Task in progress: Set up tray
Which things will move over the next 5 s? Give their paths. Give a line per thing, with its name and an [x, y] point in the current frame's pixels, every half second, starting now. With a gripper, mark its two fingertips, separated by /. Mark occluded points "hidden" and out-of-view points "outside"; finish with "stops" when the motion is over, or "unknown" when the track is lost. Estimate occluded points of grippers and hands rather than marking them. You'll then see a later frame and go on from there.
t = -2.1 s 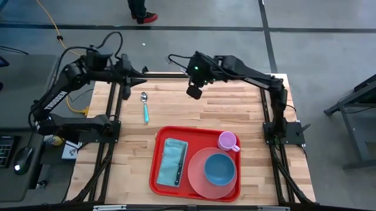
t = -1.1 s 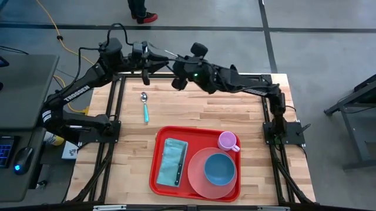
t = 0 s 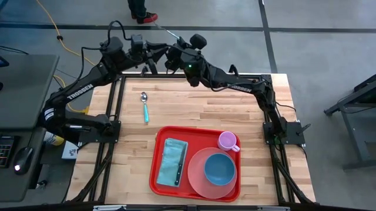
robot's left gripper: [166, 44]/[168, 48] [171, 44]/[172, 48] [170, 44]/[172, 48] [169, 43]/[171, 47] [170, 35]/[173, 40] [172, 38]/[174, 42] [171, 34]/[174, 39] [171, 34]/[174, 38] [172, 35]/[175, 39] [176, 32]/[181, 42] [175, 31]/[178, 37]
robot's right gripper: [180, 39]/[180, 39] [177, 39]/[177, 39] [178, 44]/[178, 44] [183, 36]/[183, 36] [182, 38]/[182, 38] [180, 39]/[180, 39] [185, 33]/[185, 33] [183, 35]/[183, 35] [186, 33]/[186, 33] [186, 36]/[186, 36] [184, 38]/[184, 38]

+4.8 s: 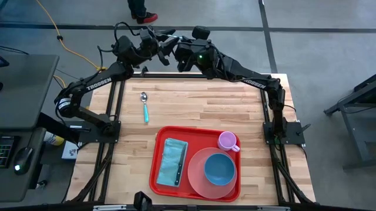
fork with light blue handle: [167, 35] [169, 36] [172, 38] [174, 60] [161, 98] [151, 130] [160, 148] [167, 156] [170, 159] [172, 161] [172, 163]
robot's left gripper: [174, 29]/[179, 38] [176, 32]/[176, 33] [176, 33]/[177, 34] [182, 49]/[182, 50] [160, 97]/[159, 98] [152, 136]/[150, 137] [161, 153]/[160, 153] [168, 163]/[167, 164] [172, 165]/[172, 166] [172, 170]/[171, 171] [173, 171]/[172, 172]
robot's right gripper: [184, 38]/[184, 38] [184, 38]/[184, 38] [186, 36]/[186, 35] [221, 24]/[229, 16] [235, 39]/[243, 31] [234, 42]/[241, 33] [232, 44]/[239, 35] [230, 47]/[238, 38] stops

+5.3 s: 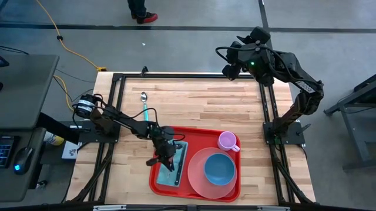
fork with light blue handle: [172, 164] [172, 166] [173, 172] stops
robot's left gripper: [172, 171]/[171, 172] [177, 165]/[172, 169] [181, 151]/[178, 156] [179, 149]/[177, 152] [180, 145]/[178, 149] [181, 145]/[178, 149] [183, 145]/[181, 148] [172, 159]/[172, 159] [177, 159]/[177, 159] [180, 155]/[180, 155] [177, 159]/[177, 159]

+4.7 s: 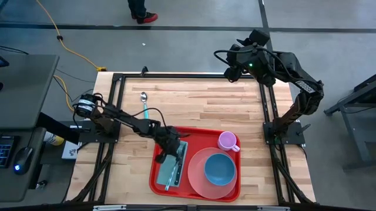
fork with light blue handle: [173, 172] [173, 172] [173, 172] [175, 168] [174, 161] [174, 157] stops
light blue napkin: [172, 162] [172, 162] [172, 162] [173, 162] [172, 156] [171, 153] stops
black-handled knife: [180, 165] [180, 165] [180, 165] [181, 164] [180, 157] [179, 155] stops
robot's left gripper: [177, 157]/[177, 157] [178, 158]/[178, 158] [178, 155]/[178, 155] [181, 153]/[181, 153] [179, 138]/[179, 138] [168, 110]/[168, 110] [140, 88]/[140, 88] [141, 98]/[142, 98] [141, 101]/[142, 101] [142, 107]/[147, 108] [140, 107]/[150, 109]
robot's right gripper: [231, 51]/[237, 42] [231, 51]/[237, 42] [231, 51]/[237, 42] [231, 52]/[237, 43] [231, 52]/[237, 43] [232, 54]/[238, 45] [236, 57]/[242, 48] [235, 61]/[241, 52] stops

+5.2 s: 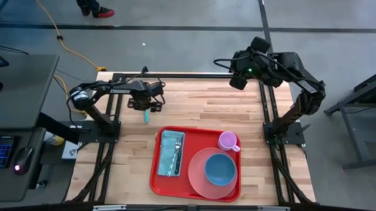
spoon with teal handle: [145, 107] [147, 107] [147, 107] [148, 107] [152, 106] [154, 116] [154, 132] [161, 146] [164, 150] [166, 150] [168, 151]
robot's left gripper: [142, 109]/[151, 111] [144, 114]/[151, 115] [146, 115]/[149, 115] [146, 111]/[148, 111] [151, 109]/[152, 110] [153, 121]/[154, 122] [152, 136]/[152, 137] [161, 150]/[162, 151] [163, 151]/[164, 152] [163, 155]/[164, 155] [166, 155]/[167, 155]
robot's right gripper: [235, 63]/[240, 53] [235, 63]/[240, 53] [235, 63]/[241, 53] [235, 63]/[241, 53] [235, 63]/[240, 53] [236, 63]/[240, 53] [246, 57]/[252, 47] [250, 55]/[257, 45] stops

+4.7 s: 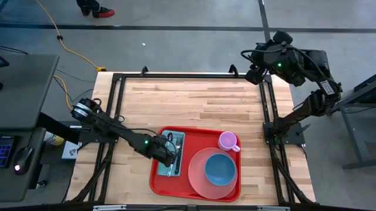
robot's left gripper: [164, 155]/[166, 156] [167, 156]/[168, 156] [165, 154]/[172, 157] [166, 153]/[173, 155] [174, 147]/[179, 150] [171, 147]/[176, 150] [173, 148]/[177, 151] [172, 148]/[177, 151] [173, 149]/[178, 152] [175, 150]/[180, 153] [174, 147]/[176, 148]

